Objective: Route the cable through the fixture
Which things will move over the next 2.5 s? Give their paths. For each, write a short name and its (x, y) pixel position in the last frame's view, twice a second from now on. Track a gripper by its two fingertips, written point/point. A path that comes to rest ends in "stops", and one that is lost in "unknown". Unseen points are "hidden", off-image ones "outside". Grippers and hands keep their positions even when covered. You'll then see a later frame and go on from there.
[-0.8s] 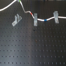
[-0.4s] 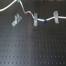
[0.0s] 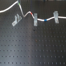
white cable with colored bands: (29, 12) (29, 12) (29, 11) (29, 12) (29, 13) (28, 13)
robot gripper: (18, 5)/(20, 5) (18, 9)/(19, 8) (17, 12)/(18, 12) (17, 14)/(18, 14) (16, 13)/(18, 14) (16, 13)/(17, 14)

